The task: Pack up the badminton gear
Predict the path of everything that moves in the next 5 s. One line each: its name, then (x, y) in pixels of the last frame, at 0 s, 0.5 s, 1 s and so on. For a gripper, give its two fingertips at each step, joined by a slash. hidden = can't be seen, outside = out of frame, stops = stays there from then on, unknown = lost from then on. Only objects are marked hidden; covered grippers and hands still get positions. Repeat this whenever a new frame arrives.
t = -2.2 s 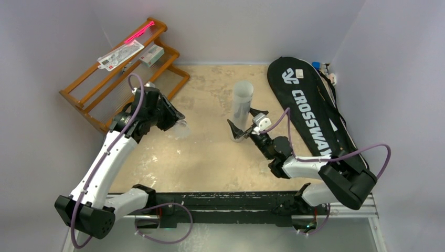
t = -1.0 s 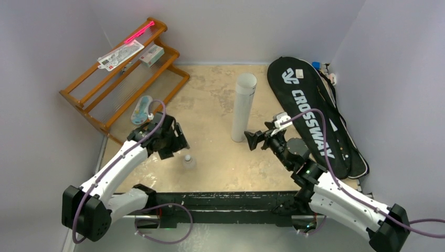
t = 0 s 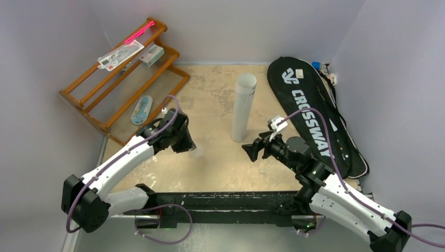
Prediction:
white shuttlecock: (195, 150) (220, 129) (227, 127) (229, 128) (234, 117) (243, 95) (250, 76) (247, 81) stops
left gripper: (196, 147)/(191, 150) (214, 128)/(213, 131) (220, 126)/(219, 130) (221, 127)/(219, 133) (218, 124)/(218, 133) (209, 113)/(217, 124) (202, 102)/(218, 115) (211, 97)/(226, 112) (219, 97)/(234, 113) (228, 96)/(241, 112) (233, 98)/(247, 110)
right gripper: (242, 145)/(259, 134) (242, 153)/(250, 141) (236, 142)/(241, 136) (235, 136)/(239, 131) (238, 124)/(241, 121) (246, 103)/(249, 100) (252, 84)/(256, 80) (253, 84)/(255, 78) (247, 87)/(250, 79) (252, 107)/(265, 98) (259, 125)/(270, 115)

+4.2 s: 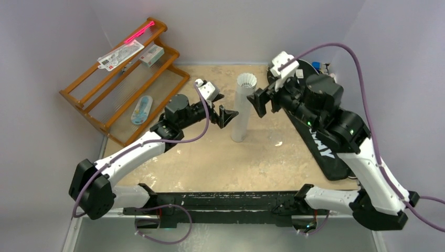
white shuttlecock tube: (242, 109) (242, 109) (241, 109) (232, 108) (221, 117) (220, 120) (221, 124) (223, 125) (228, 125) (232, 126) (232, 127)
white shuttlecock: (246, 82) (246, 82) (247, 82) (236, 80) (221, 88) (220, 92) (222, 95) (229, 99) (240, 104) (250, 108) hidden
clear plastic tube lid: (275, 140) hidden hidden hidden hidden (275, 140) (273, 135) (271, 104) (264, 91) (256, 102) (255, 107)
left gripper: (225, 95)/(238, 113) (230, 97)/(244, 111) (236, 99)/(249, 109) (228, 100)/(243, 108) (215, 108)/(231, 116) (214, 111)/(231, 120) (215, 114)/(231, 124) (219, 116)/(234, 126) (225, 116)/(239, 129) (231, 117)/(245, 132) (233, 117)/(246, 132)
right gripper: (248, 97)/(262, 88) (255, 115)/(267, 105) (263, 133)/(273, 123) (263, 151)/(267, 139) (263, 144)/(268, 137) (264, 141)/(269, 137) (267, 132)/(271, 128) (265, 107)/(268, 104) (259, 99)/(262, 96) (253, 109)/(256, 106) (252, 113)/(255, 110)

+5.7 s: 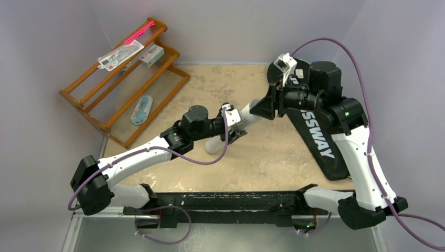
white shuttlecock tube: (232, 127) (232, 128) (230, 127) (222, 120) (216, 116) (222, 117) (227, 120) (230, 121) (233, 121) stops
clear plastic tube lid: (256, 109) (257, 109) (251, 104) (236, 84) (222, 71) (223, 75) (229, 83) (232, 84) (234, 84) stops
left gripper: (233, 117)/(248, 132) (233, 118)/(247, 134) (230, 116)/(243, 130) (222, 105)/(235, 116) (217, 92)/(228, 103) (220, 79)/(231, 101) (219, 80)/(230, 102) (203, 82)/(215, 99) (172, 113)/(189, 114) (134, 116)/(166, 114) (136, 115)/(167, 114)
right gripper: (250, 113)/(253, 109) (250, 111)/(253, 107) (250, 112)/(257, 106) (257, 114)/(269, 105) (258, 122)/(274, 112) (257, 129)/(273, 119) (261, 128)/(277, 120) (268, 125)/(282, 121) (266, 126)/(282, 122) (282, 115)/(311, 116) (282, 115)/(311, 115)

